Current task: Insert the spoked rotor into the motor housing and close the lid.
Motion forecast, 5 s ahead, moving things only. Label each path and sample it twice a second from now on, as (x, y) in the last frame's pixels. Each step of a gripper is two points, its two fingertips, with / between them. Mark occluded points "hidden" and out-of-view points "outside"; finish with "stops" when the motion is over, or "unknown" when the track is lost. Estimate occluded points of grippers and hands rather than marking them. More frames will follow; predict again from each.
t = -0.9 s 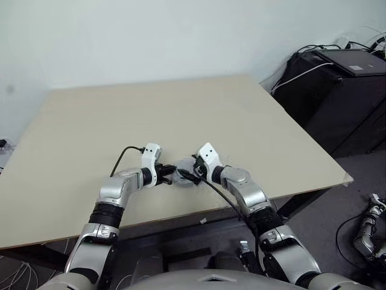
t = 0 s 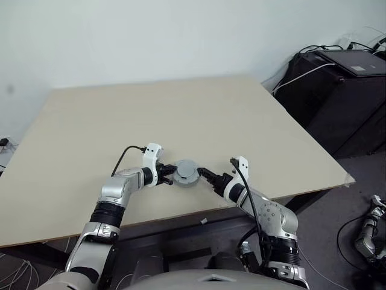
gray round lid: (186, 170) (186, 170) (184, 171) (181, 172) (180, 171) (183, 171) (188, 170) (182, 160) (171, 160) (167, 165) (162, 171)
gray motor housing: (186, 174) (186, 174) (184, 174) (181, 175) (180, 175) (183, 174) (188, 173) (182, 163) (172, 164) (168, 168) (163, 174)
left gripper: (177, 167)/(175, 172) (177, 167)/(175, 172) (175, 167)/(173, 172) (172, 166)/(170, 171) (171, 166)/(169, 171) (171, 163)/(168, 169) (161, 149)/(158, 156) (157, 180)/(154, 186) (163, 177)/(166, 187) (163, 175)/(166, 186) (161, 173)/(163, 184)
right gripper: (198, 169)/(199, 173) (189, 169)/(192, 173) (183, 169)/(187, 174) (178, 171)/(183, 178) (183, 173)/(187, 180) (187, 174)/(191, 182) (194, 173)/(198, 180) (189, 162)/(194, 171) (180, 163)/(185, 172) (177, 166)/(182, 175) (172, 171)/(178, 180)

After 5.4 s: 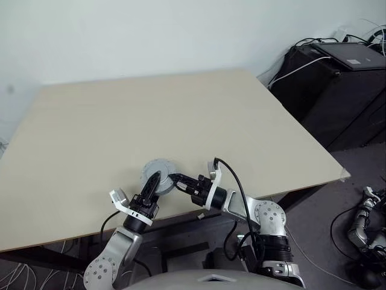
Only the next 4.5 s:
gray round lid: (158, 175) (149, 169) (137, 160) (130, 150) (133, 144) (131, 147) (128, 152) (130, 153) stops
gray motor housing: (159, 178) (149, 171) (137, 163) (130, 153) (133, 147) (131, 149) (128, 155) (130, 156) stops
left gripper: (160, 171)/(161, 183) (151, 164)/(152, 175) (139, 156)/(140, 166) (131, 146)/(132, 155) (135, 140)/(135, 149) (136, 140)/(134, 150) (133, 150)/(131, 158) (149, 179)/(134, 184) (161, 176)/(138, 170) (157, 180)/(132, 172)
right gripper: (168, 175)/(174, 184) (174, 179)/(183, 178) (182, 183)/(195, 172) (189, 187)/(206, 167) (191, 190)/(208, 171) (193, 190)/(209, 172) (192, 190)/(209, 172) (191, 188)/(207, 170) (201, 187)/(221, 172) (209, 192)/(230, 179)

